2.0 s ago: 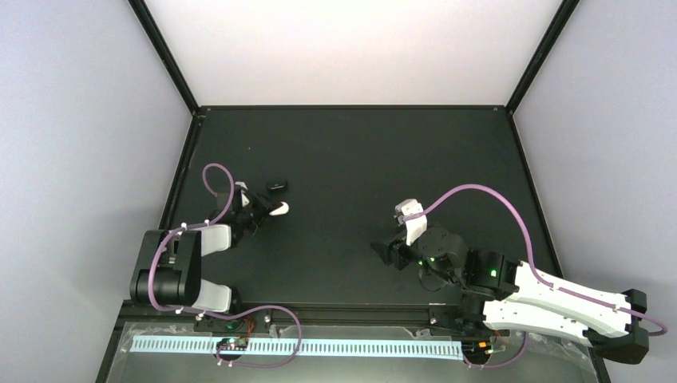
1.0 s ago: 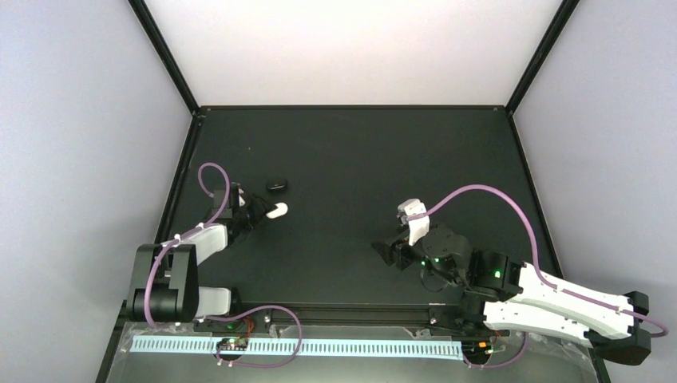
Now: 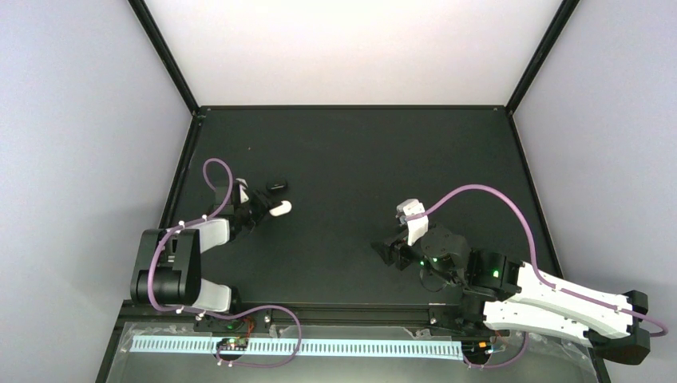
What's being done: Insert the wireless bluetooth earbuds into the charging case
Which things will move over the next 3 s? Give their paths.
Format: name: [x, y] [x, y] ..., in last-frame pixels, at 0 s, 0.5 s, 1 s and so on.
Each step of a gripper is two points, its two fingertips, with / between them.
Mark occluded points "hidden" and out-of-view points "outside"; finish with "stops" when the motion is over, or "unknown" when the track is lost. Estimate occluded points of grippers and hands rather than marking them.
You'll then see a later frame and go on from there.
left gripper: [281, 203]/[270, 214] [281, 193]/[271, 201] [286, 179]/[285, 189] [277, 156]/[282, 164] [266, 153]/[271, 164] [255, 120]/[258, 124] [272, 160]/[264, 177]
right gripper: [371, 243]/[381, 242] [371, 243]/[380, 242] [371, 228]/[380, 225] [408, 177]/[418, 168] [445, 162]/[463, 152] [449, 119]/[496, 122] [457, 157]/[507, 152]

